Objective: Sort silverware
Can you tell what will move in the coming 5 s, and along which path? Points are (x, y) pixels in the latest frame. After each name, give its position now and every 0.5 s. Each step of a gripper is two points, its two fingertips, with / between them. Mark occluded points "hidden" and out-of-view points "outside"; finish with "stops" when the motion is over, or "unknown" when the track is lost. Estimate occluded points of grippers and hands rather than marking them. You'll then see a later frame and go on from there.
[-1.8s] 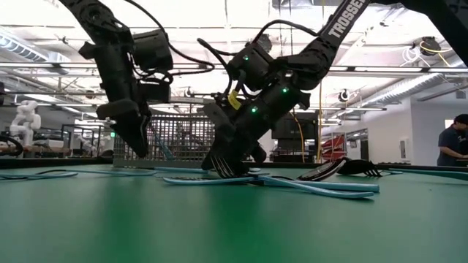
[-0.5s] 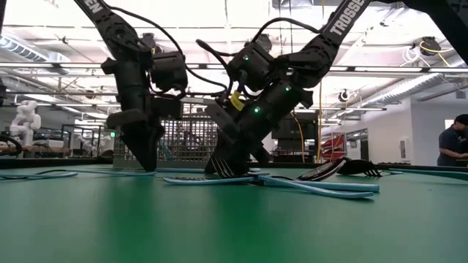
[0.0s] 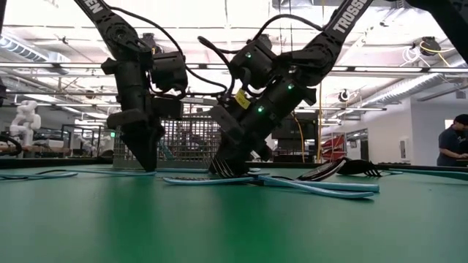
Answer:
robot's left gripper: (151, 173)/(147, 174) (150, 174)/(146, 174) (149, 174)/(145, 175) (149, 174)/(145, 175) (143, 175)/(139, 176) (140, 176)/(139, 176) (151, 159)/(151, 159) stops
robot's right gripper: (213, 172)/(213, 172) (201, 158)/(201, 158) (204, 168)/(204, 168) (211, 175)/(211, 175) (213, 177)/(213, 177) (211, 176)/(211, 176) (210, 171)/(210, 171) (211, 163)/(211, 163) (219, 171)/(219, 171) (211, 163)/(211, 163) (213, 174)/(213, 174)

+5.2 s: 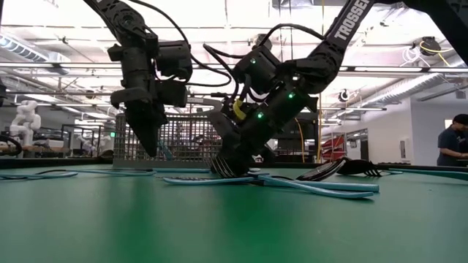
robot's left gripper: (151, 156)/(151, 156) (148, 160)/(145, 159) (148, 160)/(145, 160) (148, 160)/(145, 160) (148, 160)/(144, 159) (145, 162)/(140, 160) (136, 172)/(127, 171) (151, 177)/(145, 179) (146, 179)/(142, 181) (144, 180)/(143, 181) (147, 175)/(147, 175)
robot's right gripper: (218, 178)/(218, 178) (207, 162)/(207, 162) (205, 159)/(205, 159) (206, 168)/(206, 168) (213, 180)/(213, 180) (215, 182)/(215, 182) (215, 182)/(215, 182) (215, 182)/(215, 182) (215, 182)/(215, 182) (216, 182)/(216, 182) (213, 175)/(213, 175)

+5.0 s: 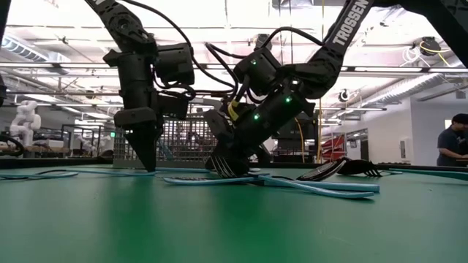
blue-handled table knife: (159, 169) (157, 140) (156, 102) (155, 69) (125, 74) (139, 93) (150, 121) (152, 129) stops
robot's left gripper: (147, 175)/(147, 175) (147, 152)/(147, 152) (205, 62)/(205, 61) (175, 70)/(175, 70) (136, 83)/(136, 84) (147, 98)/(145, 99) (155, 113)/(152, 114) (157, 96)/(151, 100) (180, 33)/(178, 26) (178, 18)/(169, 4) (199, 117)/(195, 113)
robot's right gripper: (213, 175)/(213, 175) (236, 135)/(236, 135) (262, 81)/(262, 81) (263, 84)/(263, 84) (263, 83)/(263, 83) (264, 89)/(264, 89) (266, 101)/(266, 101) (266, 102)/(266, 102) (256, 71)/(256, 71) (283, 75)/(283, 75) (334, 102)/(334, 102)

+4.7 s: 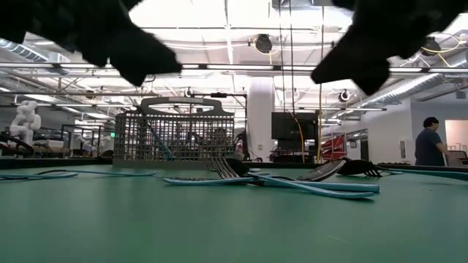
blue-handled table knife: (279, 183) (279, 183) (279, 183) (279, 183) (279, 183) (279, 183) (279, 183) (275, 182) (270, 181) stops
blue-handled fork: (291, 182) (291, 182) (291, 182) (291, 182) (291, 182) (291, 182) (292, 182) (286, 182) (279, 181) stops
robot's left gripper: (181, 66)/(174, 56) (207, 113)/(203, 108) (224, 92)/(222, 84) (218, 104)/(215, 98) (208, 128)/(205, 126) (208, 130)/(205, 128) (207, 131)/(203, 127) (216, 151)/(212, 149) (215, 137)/(210, 140) (179, 151)/(173, 147) (173, 170)/(179, 158)
robot's right gripper: (314, 79)/(314, 79) (355, 154)/(355, 154) (323, 164)/(323, 164) (286, 162)/(286, 162) (326, 163)/(326, 163) (356, 176)/(356, 176) (369, 178)/(369, 178) (368, 207)/(368, 207) (371, 213)/(371, 213) stops

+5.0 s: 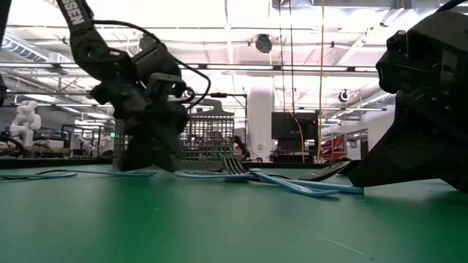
blue-handled table knife: (270, 181) (270, 181) (270, 181) (270, 181) (273, 181) (278, 180) (290, 174) (295, 165) (303, 161) (317, 155) (325, 155)
blue-handled fork: (279, 181) (279, 181) (279, 181) (278, 181) (278, 180) (278, 180) (286, 178) (323, 184) (346, 184) (368, 175) (378, 183)
blue-handled spoon: (262, 175) (262, 175) (261, 175) (260, 175) (261, 175) (262, 173) (262, 165) (295, 159) (350, 169) (374, 166) (383, 166)
robot's left gripper: (173, 170)/(179, 158) (184, 171)/(190, 158) (179, 179)/(186, 167) (174, 183)/(183, 171) (186, 174)/(193, 163) (189, 173)/(196, 163) (197, 156)/(201, 143) (204, 134)/(205, 121) (218, 128)/(218, 124) (225, 120)/(225, 120) (225, 118)/(225, 118)
robot's right gripper: (372, 214)/(372, 214) (371, 214)/(371, 214) (371, 214)/(371, 214) (371, 214)/(371, 214) (372, 215)/(372, 215) (372, 215)/(372, 215) (377, 219)/(377, 219) (379, 220)/(379, 220) (380, 221)/(380, 221) (383, 224)/(383, 224) (379, 210)/(379, 210)

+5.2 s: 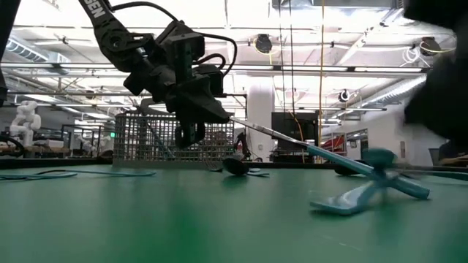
blue-handled table knife: (328, 155) (330, 154) (331, 155) (331, 150) (332, 137) (325, 107) (304, 73) (286, 48) (278, 46) (273, 42) (269, 38)
blue-handled fork: (380, 188) (412, 193) (424, 197) stops
blue-handled spoon: (386, 167) (413, 176) (426, 180) stops
robot's left gripper: (225, 118)/(225, 118) (225, 118)/(225, 118) (227, 115)/(227, 115) (228, 114)/(228, 114) (221, 104)/(220, 97) (218, 93)/(214, 73) (217, 37)/(213, 20) (256, 15)/outside (279, 24)/(277, 6) (279, 20)/(279, 19) (277, 18)/(277, 18)
robot's right gripper: (393, 133)/(393, 133) (343, 111)/(343, 120) (317, 140)/(319, 155) (309, 158)/(311, 164) (318, 160)/(318, 160) (316, 134)/(316, 134) (274, 65)/(274, 65) (254, 30)/(254, 30) (252, 46)/(252, 46) (252, 47)/(252, 47) (260, 32)/(259, 44)

